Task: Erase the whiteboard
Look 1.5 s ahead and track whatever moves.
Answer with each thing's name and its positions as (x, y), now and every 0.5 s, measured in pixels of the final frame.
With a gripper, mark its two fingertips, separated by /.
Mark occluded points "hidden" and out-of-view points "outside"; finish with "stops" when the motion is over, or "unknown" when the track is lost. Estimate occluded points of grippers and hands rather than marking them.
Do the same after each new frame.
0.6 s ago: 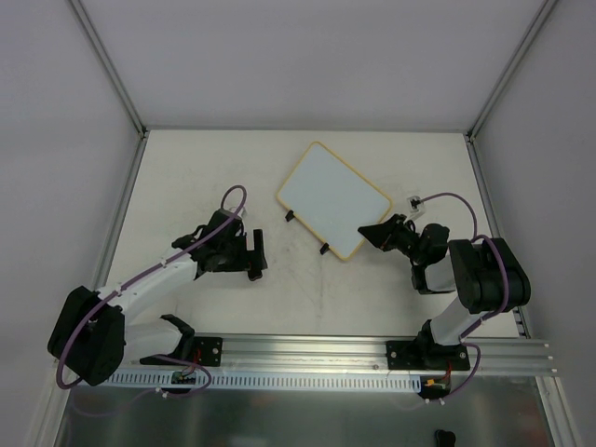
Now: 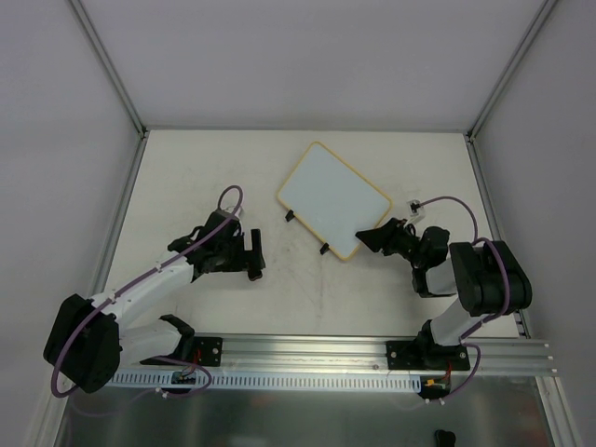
left gripper: (255, 229)/(262, 266) (246, 224)/(256, 260) (238, 229)/(249, 264) (233, 233)/(245, 266)
right gripper: (358, 232)/(356, 235) (366, 238)/(361, 241) (375, 235)/(363, 243) (385, 235)/(367, 251)

